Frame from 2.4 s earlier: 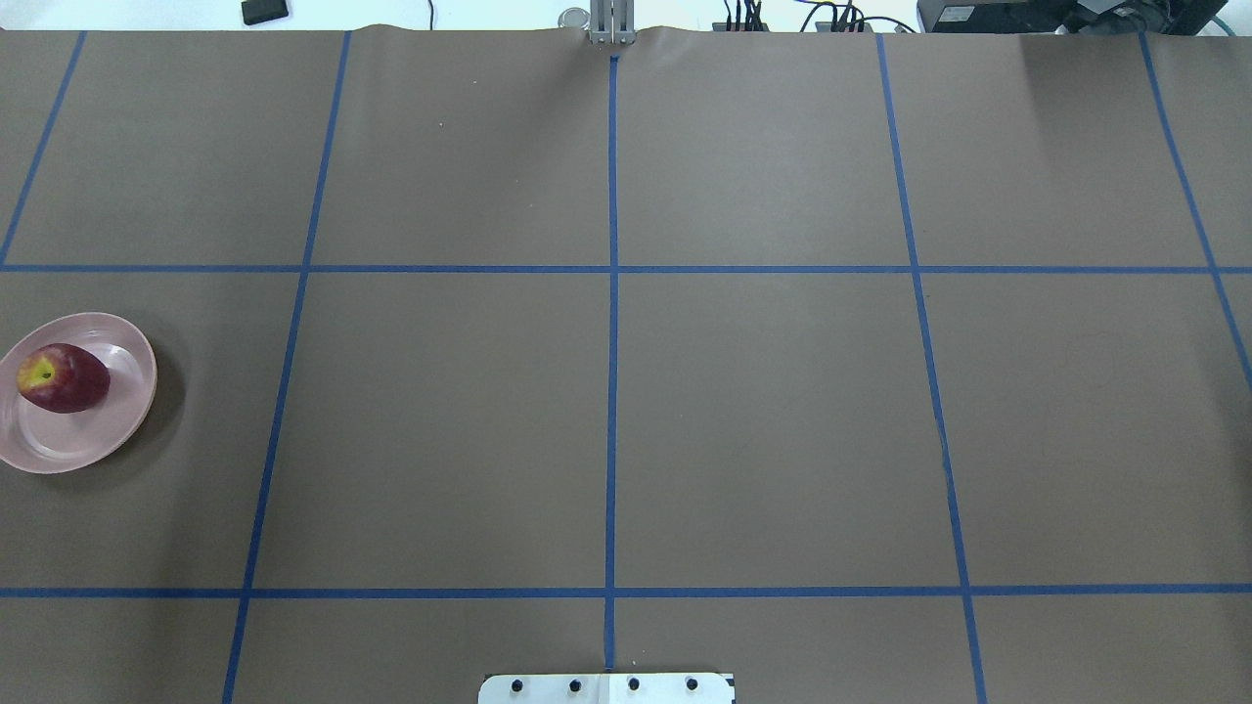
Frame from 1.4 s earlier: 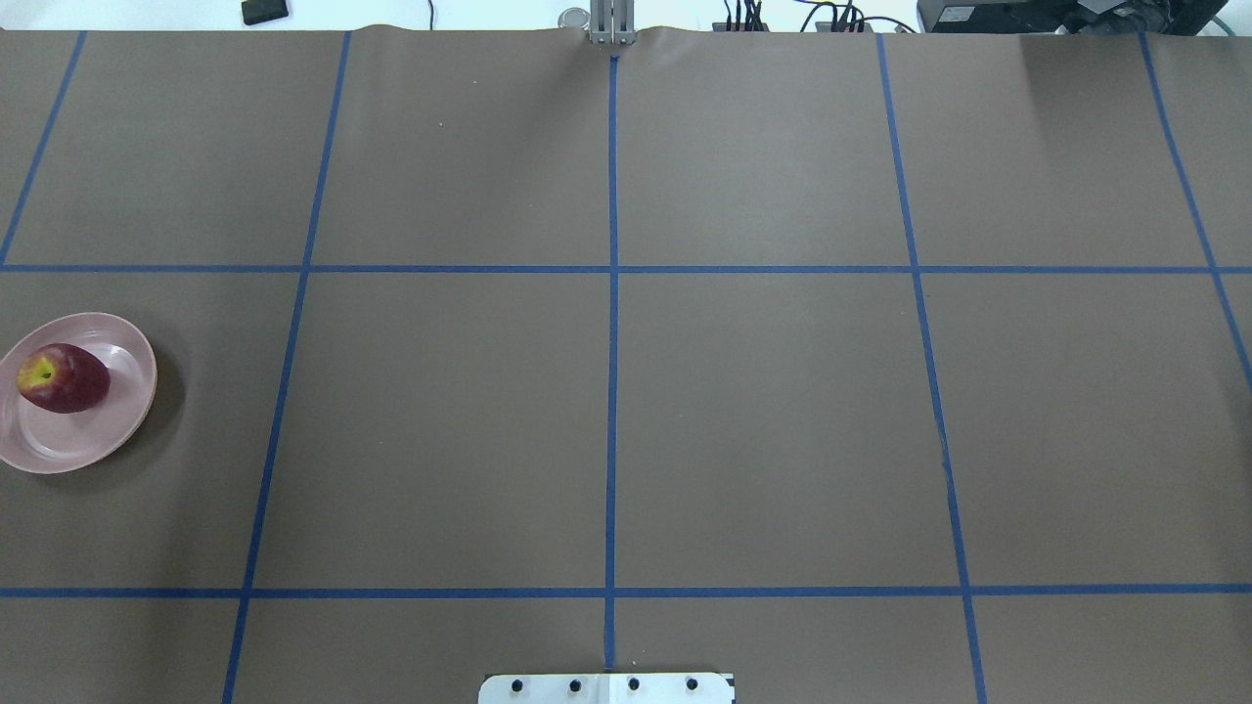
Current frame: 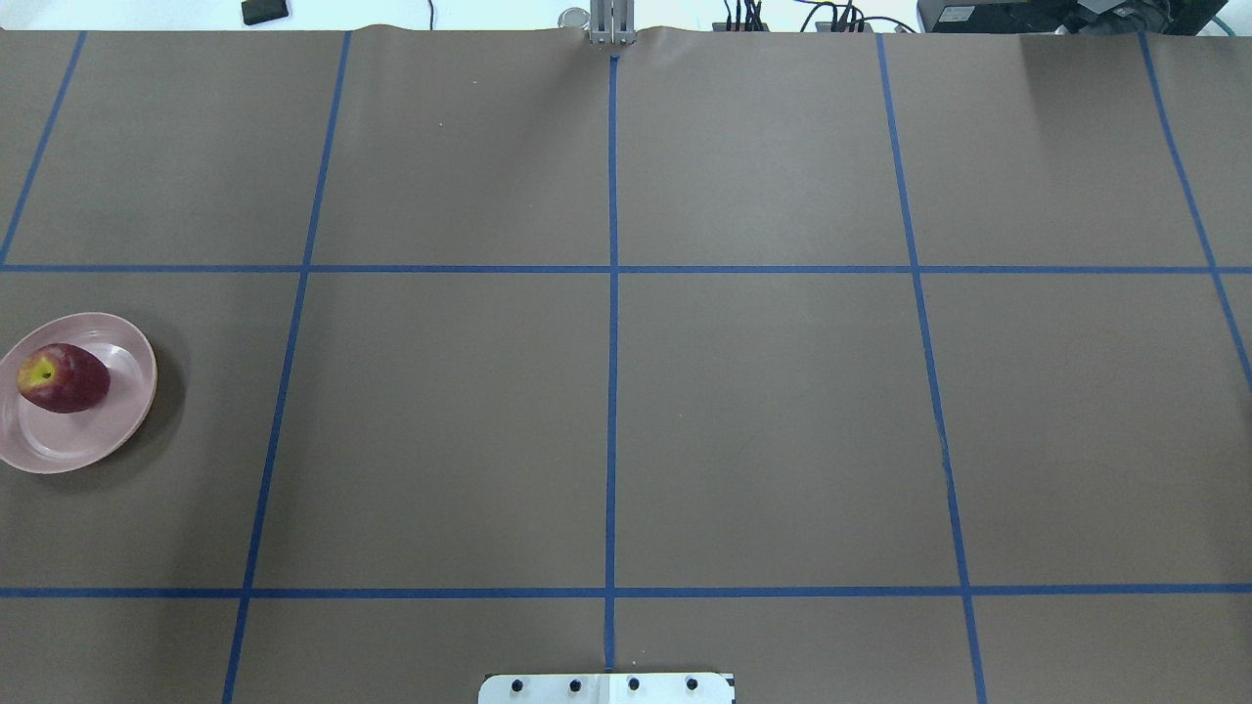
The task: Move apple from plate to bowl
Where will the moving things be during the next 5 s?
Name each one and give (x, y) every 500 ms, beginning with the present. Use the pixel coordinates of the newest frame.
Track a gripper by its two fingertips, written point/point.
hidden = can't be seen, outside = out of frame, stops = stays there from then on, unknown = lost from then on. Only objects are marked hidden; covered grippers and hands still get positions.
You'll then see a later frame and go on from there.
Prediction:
small pink bowl: hidden hidden (1228, 219) (1058, 85) (869, 161) (695, 231) (645, 247) (618, 272) (612, 284) (610, 299) (610, 299)
robot's right gripper: outside outside outside (1105, 105)/(1108, 106) (891, 142)/(894, 143) (747, 239)/(750, 239) (690, 258)/(693, 258) (665, 282)/(668, 283) (659, 291)/(662, 291) (658, 305)/(661, 306) (630, 294)/(670, 299)

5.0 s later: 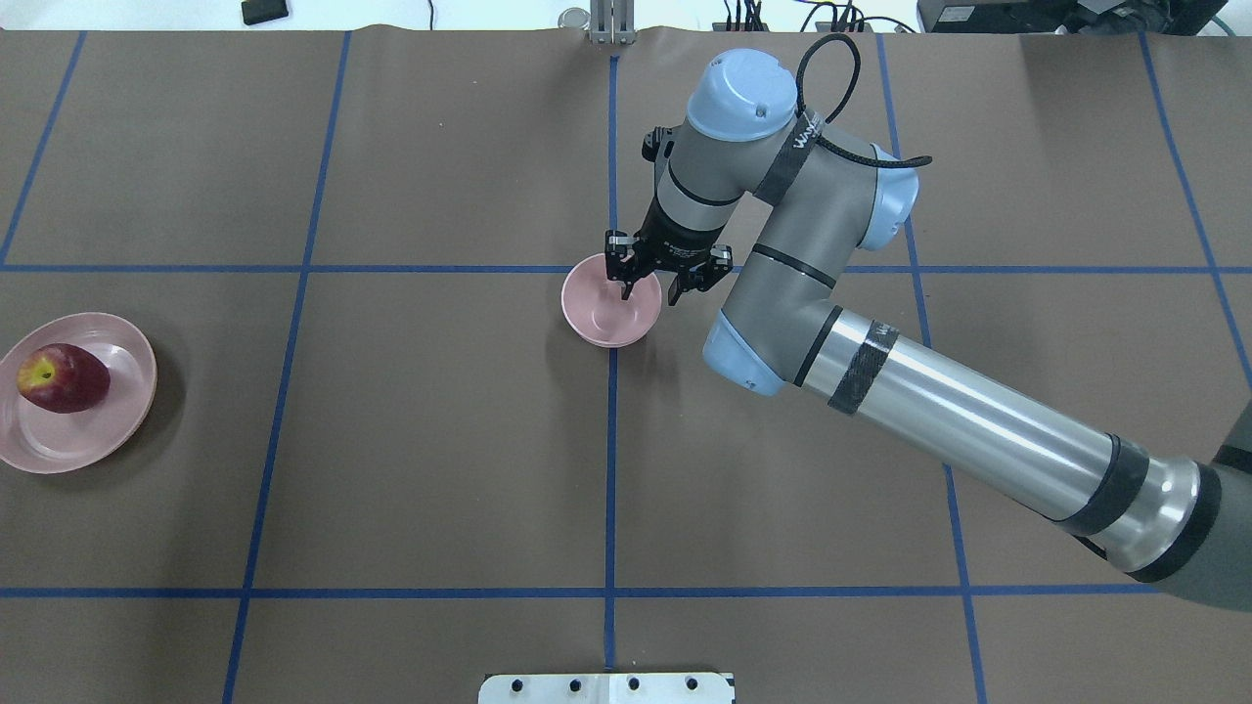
robot's left gripper: outside outside outside outside outside/(41, 348) outside/(59, 347) outside/(74, 346) (5, 347)/(80, 352) (30, 367)/(104, 372) (28, 374)/(102, 378) (38, 371)/(108, 375)
robot's right gripper: (628, 292)/(670, 297) (650, 207)/(724, 224) (794, 125)/(865, 151) (869, 129)/(938, 149) (852, 153)/(920, 170) stops

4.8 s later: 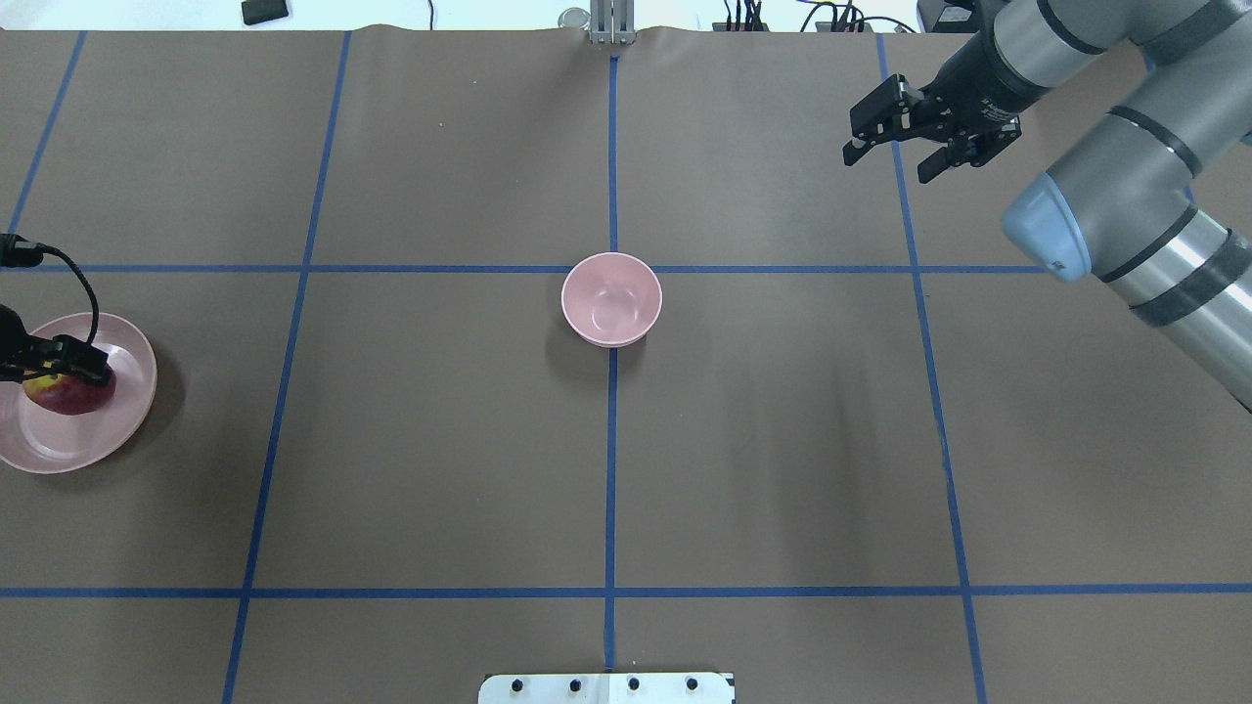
red apple: (68, 381) (50, 358) (31, 335) (139, 235) (347, 229) (542, 228) (595, 274) (606, 296) stops
robot's left gripper: (31, 373)/(104, 377) (44, 370)/(105, 374) outside/(56, 330) (121, 228)/(188, 215) (381, 210)/(446, 186) (514, 235)/(578, 213) (563, 276)/(623, 257) (575, 300)/(633, 283) (576, 303)/(633, 286) (573, 300)/(642, 280) (535, 265)/(611, 245)
robot's right gripper: (848, 160)/(916, 176) (849, 160)/(918, 176) (860, 156)/(928, 173) (926, 144)/(994, 159) (1043, 156)/(1114, 152) (1111, 187)/(1182, 177) (1117, 192)/(1187, 182) stops

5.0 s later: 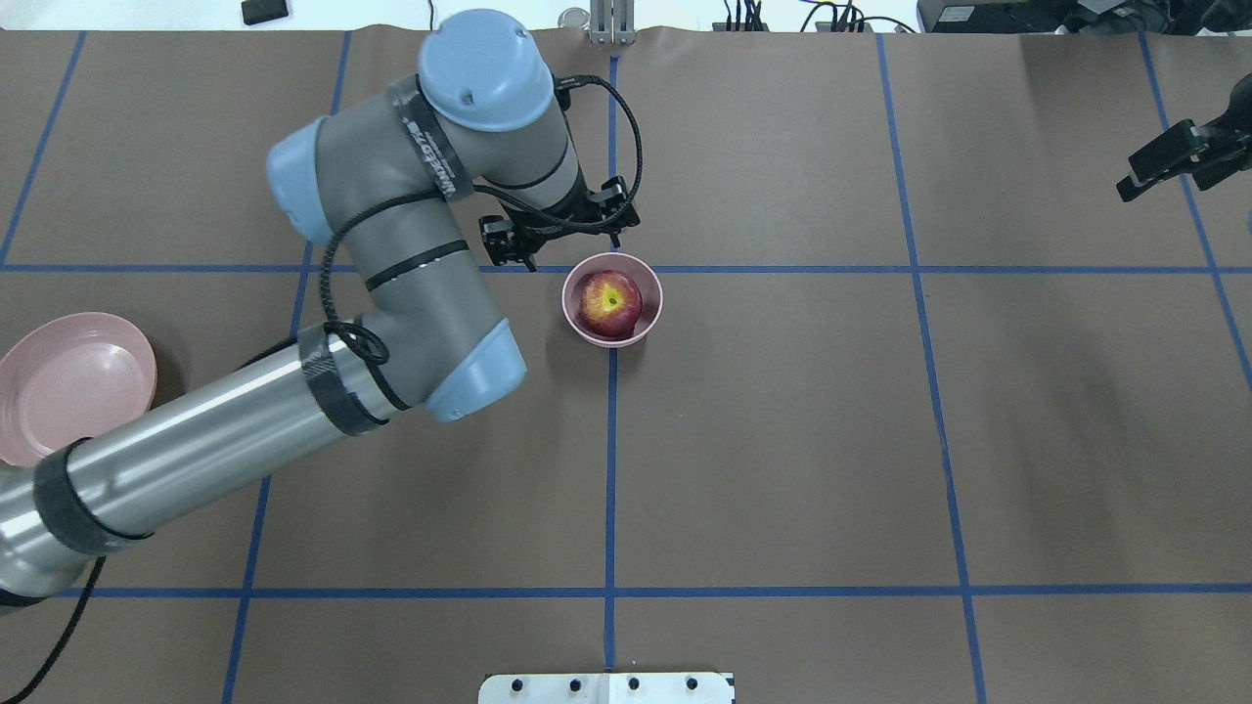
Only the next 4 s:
robot's left gripper: (526, 260)/(603, 240) (235, 170)/(317, 182) outside outside outside outside outside stops
robot's right gripper: (1126, 196)/(1197, 185) (1164, 204)/(1239, 194) outside outside outside outside outside stops

